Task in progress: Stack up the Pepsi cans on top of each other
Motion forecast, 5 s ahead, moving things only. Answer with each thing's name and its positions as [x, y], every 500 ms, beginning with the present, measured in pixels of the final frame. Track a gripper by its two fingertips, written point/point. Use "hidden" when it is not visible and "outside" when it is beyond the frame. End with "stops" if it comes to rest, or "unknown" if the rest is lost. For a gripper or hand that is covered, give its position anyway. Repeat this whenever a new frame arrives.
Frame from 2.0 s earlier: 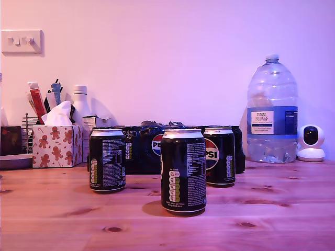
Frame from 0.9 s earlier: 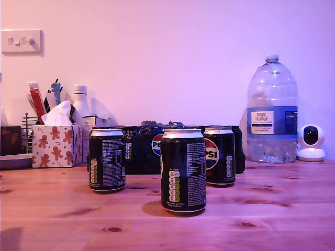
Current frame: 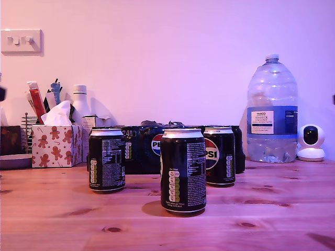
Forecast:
left gripper: [5, 93]/[3, 98] [19, 71]/[16, 83] [36, 61]/[25, 81] [54, 93]/[35, 105] [59, 118]/[38, 123] [55, 130]/[32, 136] [67, 137]/[43, 139] [92, 139]/[68, 141] [110, 150]/[87, 149] [122, 159]/[99, 156] [126, 163]/[105, 159]
right gripper: [333, 98]/[334, 102] [316, 99]/[320, 106] [313, 99]/[319, 107] [314, 100]/[320, 107] [314, 101]/[320, 108] [314, 101]/[320, 108] stops

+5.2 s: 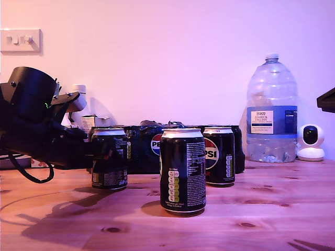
black Pepsi can: [109, 159] [109, 159] [111, 154] [112, 149] [116, 126] [119, 96] [117, 93] [117, 90] [116, 86] stops
left gripper: [127, 164]/[106, 159] [124, 165]/[108, 161] [126, 160]/[110, 156] [128, 156]/[112, 152] [132, 131]/[115, 132] [137, 101]/[119, 106] [136, 99]/[118, 105] [136, 96]/[118, 102] stops
right gripper: [317, 102]/[322, 109] [320, 103]/[327, 109] [321, 116]/[327, 121] [321, 128]/[328, 134] [316, 124]/[326, 129] [308, 109]/[324, 116] [299, 102]/[329, 113] [284, 114]/[312, 120] [269, 127]/[295, 127] [226, 144]/[252, 142] [207, 156]/[234, 153]

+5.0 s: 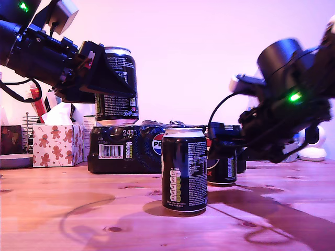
black Pepsi can: [116, 86] [116, 86] [116, 86] [116, 86] [116, 86] [116, 86] [117, 86] [122, 84] [136, 80] [140, 78] [145, 76]
black Pepsi can: [219, 157] [217, 155] [214, 154] [214, 154] [214, 154] [214, 154] [214, 154] [213, 154] [215, 154] [220, 153] [225, 143]
left gripper: [136, 94]/[117, 99] [136, 94]/[117, 99] [136, 94]/[117, 99] [136, 94]/[117, 99] [136, 94]/[117, 99] [136, 94]/[117, 99] [136, 94]/[118, 99] [141, 92]/[122, 98] [156, 88]/[134, 96] [161, 86]/[138, 94] [166, 83]/[142, 92]
right gripper: [207, 156]/[234, 153] [202, 158]/[229, 155] [200, 158]/[227, 155] [201, 164]/[229, 163] [201, 166]/[229, 167] [198, 161]/[225, 161] [197, 156]/[220, 154] [200, 156]/[219, 154] [201, 157]/[221, 155] [205, 156]/[227, 153] [208, 147]/[231, 144]

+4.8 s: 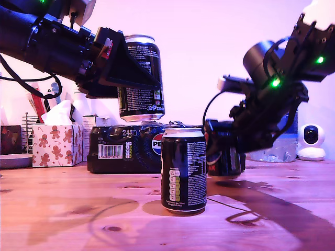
black Pepsi can: [140, 78] [152, 71] [163, 67] [170, 71] [177, 75] [182, 83] [185, 87] [188, 88] stops
black Pepsi can: [183, 172] [183, 172] [183, 172] [183, 172] [183, 172] [183, 172] [186, 171] [189, 169] stops
black Pepsi can: [224, 150] [226, 134] [229, 121] [230, 122] [231, 122] [233, 122] [236, 114] [238, 89] [240, 50] [231, 36] [226, 9]
left gripper: [161, 86]/[138, 94] [173, 79]/[149, 88] [185, 75]/[160, 84] [191, 80]/[167, 88] [198, 84]/[174, 91] [204, 93]/[179, 99] [206, 97]/[182, 102] [209, 98]/[185, 103] stops
right gripper: [207, 153]/[230, 151] [209, 137]/[233, 135] [211, 125]/[236, 123] [212, 126]/[237, 124] [214, 128]/[239, 126] [216, 128]/[241, 125] [219, 119]/[244, 117] [221, 92]/[245, 92] [223, 56]/[248, 57] [211, 37]/[239, 45] [205, 8]/[234, 16]

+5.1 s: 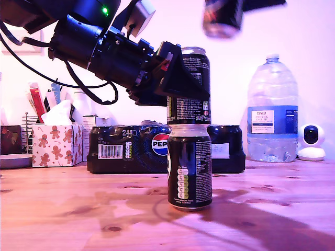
black Pepsi can: [225, 3] [214, 4] [203, 6] [193, 7] [188, 9] stops
right gripper: [205, 1]/[233, 9] [194, 1]/[223, 13] [183, 2]/[212, 16] [172, 2]/[202, 19] [166, 10]/[198, 25] [167, 11]/[198, 26] [166, 11]/[198, 26] [166, 10]/[198, 26] [165, 10]/[198, 27] stops

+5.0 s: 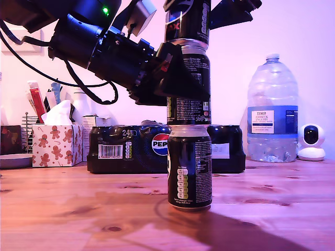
left gripper: [210, 98]/[186, 105] [210, 98]/[186, 105] [210, 98]/[186, 105] [210, 98]/[186, 105] [210, 98]/[186, 105] [210, 98]/[186, 105] [210, 98]/[186, 105] [210, 98]/[186, 105] [208, 101]/[183, 108] [204, 107]/[179, 113] [201, 110]/[176, 116]
right gripper: [164, 8]/[199, 28] [166, 18]/[202, 32] [165, 18]/[201, 31] [166, 16]/[200, 30] [166, 14]/[200, 28] [165, 12]/[199, 25] [164, 10]/[198, 23] [164, 3]/[201, 18] [167, 0]/[205, 12] [172, 0]/[209, 7] [175, 0]/[213, 3]

